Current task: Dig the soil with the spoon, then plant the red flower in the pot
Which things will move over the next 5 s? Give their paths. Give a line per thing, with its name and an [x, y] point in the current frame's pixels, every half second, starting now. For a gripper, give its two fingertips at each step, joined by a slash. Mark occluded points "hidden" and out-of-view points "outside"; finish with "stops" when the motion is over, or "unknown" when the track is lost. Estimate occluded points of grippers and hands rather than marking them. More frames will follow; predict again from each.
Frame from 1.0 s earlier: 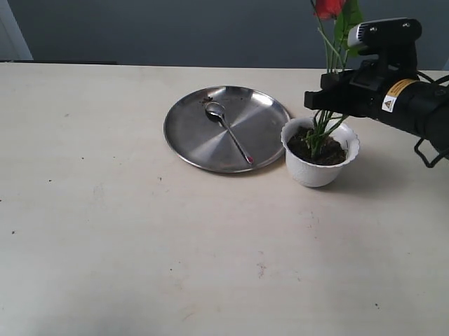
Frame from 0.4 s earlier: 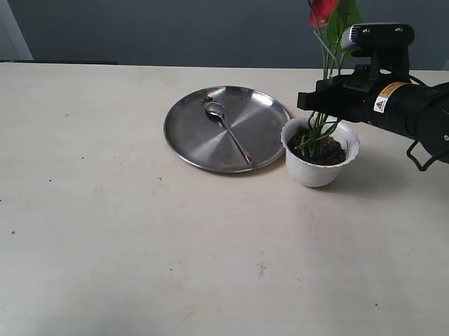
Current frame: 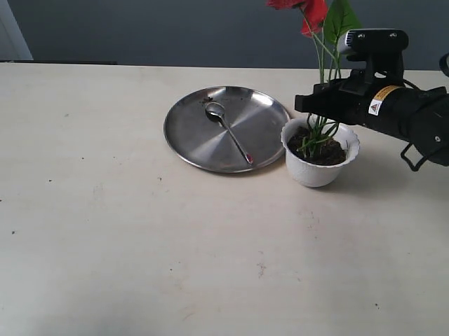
red flower with green stems: [325, 52] [324, 54] [361, 57] [366, 59] [361, 58] [339, 56] [333, 56] [336, 56] [338, 56] [338, 56] [341, 57]
robot's right gripper: [315, 109]/[317, 108] [316, 111]/[319, 110] [318, 135]/[333, 132] [322, 134]/[338, 131] [316, 136]/[332, 133] [311, 139]/[328, 135] [306, 139]/[332, 133] [310, 139]/[337, 133] [310, 137]/[337, 129] [306, 138]/[340, 126] [310, 136]/[345, 123]

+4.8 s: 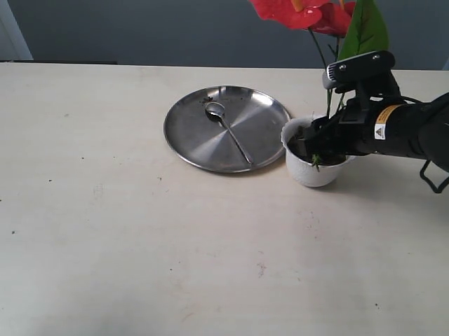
robot's right gripper: [306, 138]/[340, 125] [317, 135]/[353, 122] [323, 131]/[361, 121] [341, 126]/[365, 122] [371, 133]/[392, 133] [417, 200]/[433, 202] [446, 162]/outside outside outside stops

